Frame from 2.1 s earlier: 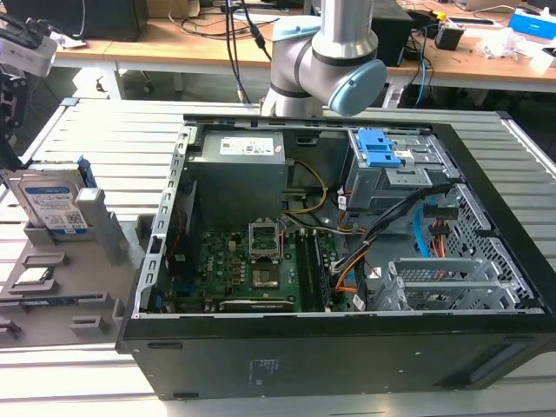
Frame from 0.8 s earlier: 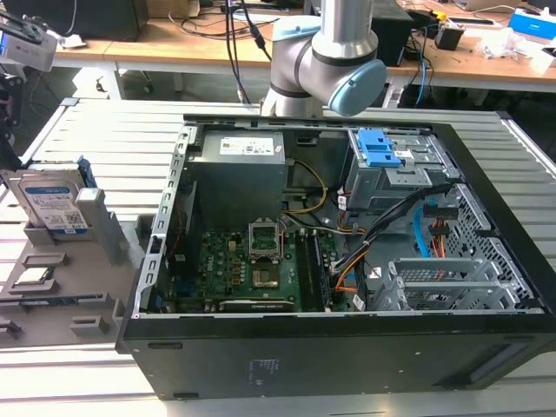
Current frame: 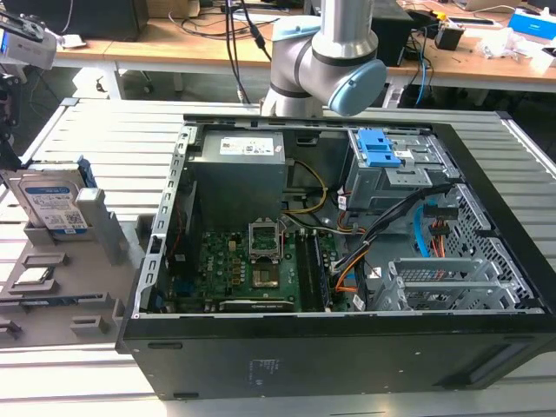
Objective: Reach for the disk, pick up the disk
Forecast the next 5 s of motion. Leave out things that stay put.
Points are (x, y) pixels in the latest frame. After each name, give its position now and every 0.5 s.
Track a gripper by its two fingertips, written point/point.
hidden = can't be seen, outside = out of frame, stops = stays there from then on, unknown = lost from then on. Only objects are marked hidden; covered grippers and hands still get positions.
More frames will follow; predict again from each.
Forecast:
gripper: (7, 164)/(7, 164) (7, 164)/(7, 164) (7, 164)/(7, 164) (7, 164)/(7, 164) (12, 159)/(2, 170) (16, 152)/outside (19, 148)/outside (24, 143)/(5, 164) (26, 148)/(8, 170) (29, 153)/(12, 175) (32, 157)/(14, 179)

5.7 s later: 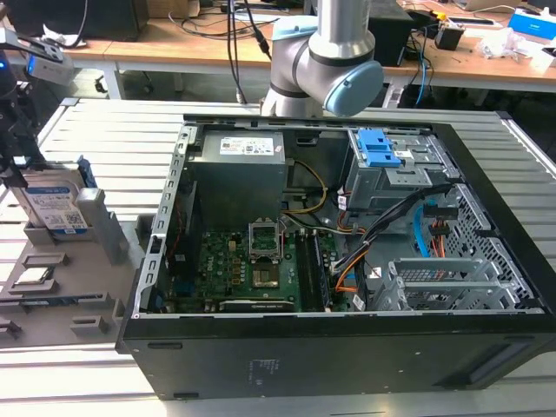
gripper: (34, 161)/(17, 182) (35, 163)/(18, 184) (36, 165)/(19, 186) (38, 167)/(21, 189) (39, 170)/(23, 191) (40, 173)/(26, 194) (41, 173)/(28, 195) (42, 172)/(30, 194) (41, 172)/(29, 193) (41, 174)/(31, 192) (39, 177)/(32, 190)

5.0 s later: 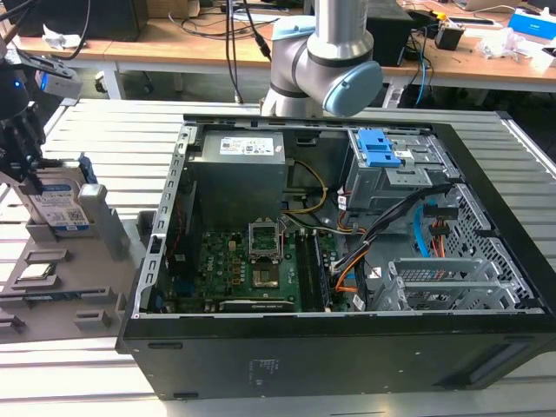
hard disk in blue caddy: (56, 196) (56, 196) (56, 196) (56, 195) (56, 194) (56, 193) (55, 192) (54, 189) (53, 187) stops
gripper: (39, 177)/(32, 190) (39, 177)/(32, 190) (39, 177)/(32, 190) (39, 176)/(31, 189) (38, 175)/(31, 188) (38, 174)/(30, 187) (36, 172)/(29, 185) (35, 170)/(27, 183) (34, 167)/(26, 180) (32, 164)/(24, 177) (31, 162)/(23, 175)

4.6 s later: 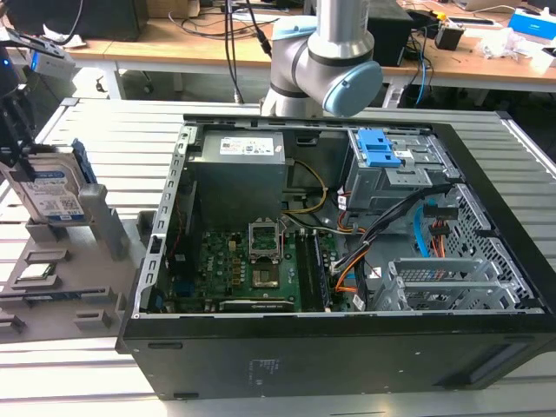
hard disk in blue caddy: (53, 184) (52, 182) (51, 180) (50, 178) (50, 176) (49, 174) (48, 171) (48, 169) (46, 166) (46, 164) (45, 162)
gripper: (32, 163)/(24, 176) (30, 161)/(22, 174) (29, 159)/(21, 172) (28, 157)/(20, 170) (27, 154)/(19, 167) (26, 152)/(17, 165) (25, 150)/(16, 162) (23, 146)/(14, 159) (21, 143)/(13, 156) (19, 140)/(11, 153) (18, 136)/(9, 149)

